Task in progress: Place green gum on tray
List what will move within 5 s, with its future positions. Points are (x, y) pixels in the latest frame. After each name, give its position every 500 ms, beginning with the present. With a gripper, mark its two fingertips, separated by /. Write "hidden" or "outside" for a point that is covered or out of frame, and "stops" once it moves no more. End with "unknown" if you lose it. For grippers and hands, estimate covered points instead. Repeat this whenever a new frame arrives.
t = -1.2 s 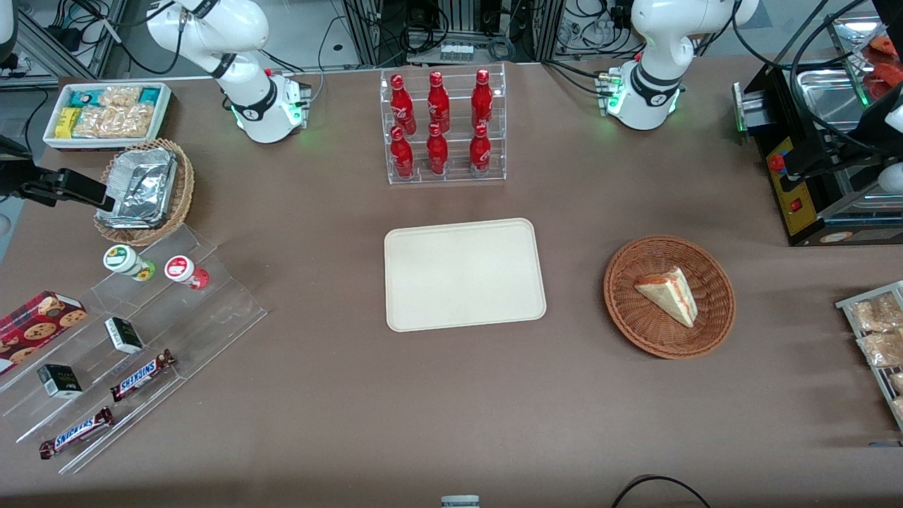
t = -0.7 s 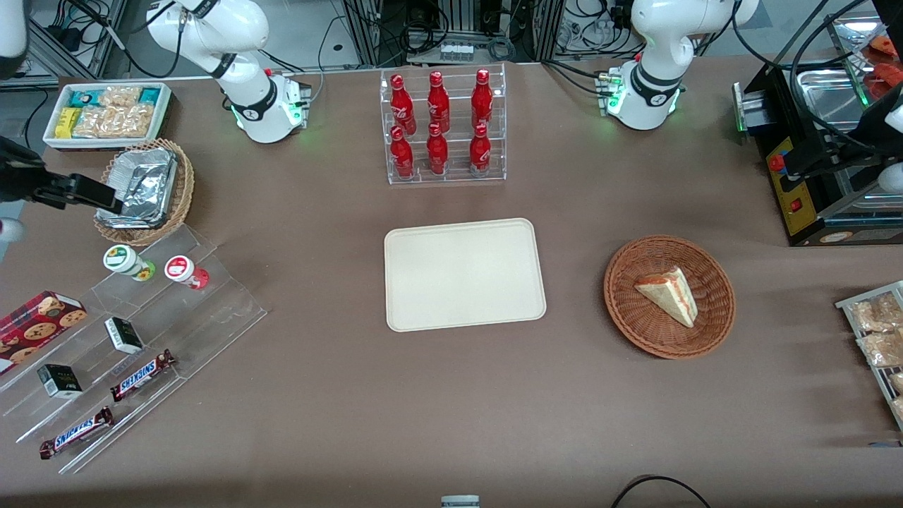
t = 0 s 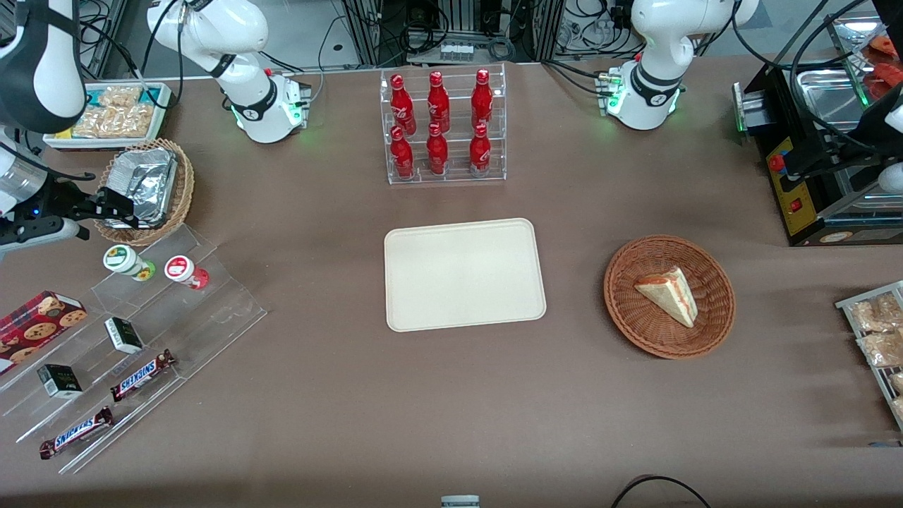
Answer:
green gum bottle with white lid: (128, 262) (128, 262) (128, 262) (128, 262) (128, 262) (128, 262) (128, 258) (195, 253) (292, 247) (379, 255) (447, 261)
gripper: (91, 236)/(136, 225) (92, 258)/(135, 235) (92, 270)/(135, 248) (96, 273)/(138, 251) (99, 273)/(140, 251) (113, 270)/(138, 256) (108, 264)/(133, 249) (157, 253)/(185, 240) (267, 245)/(297, 238) (385, 257)/(413, 254) (437, 260)/(462, 258)

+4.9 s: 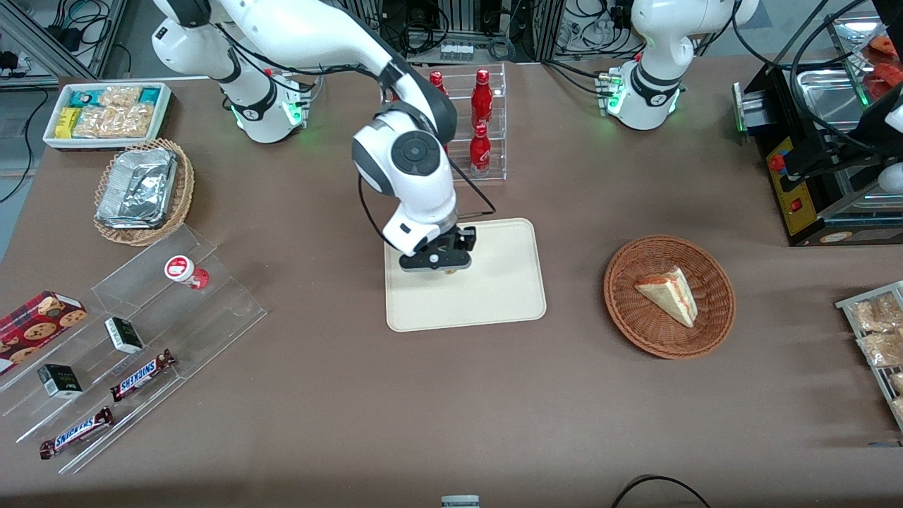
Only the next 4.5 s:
gripper: (433, 257)/(458, 256) (445, 269)/(468, 267) (450, 267)/(472, 266) (446, 268)/(475, 267) (426, 281)/(466, 281) (316, 276)/(362, 279) (183, 244)/(231, 248) (94, 213)/(147, 214) (62, 202)/(114, 204) (37, 202)/(89, 206)

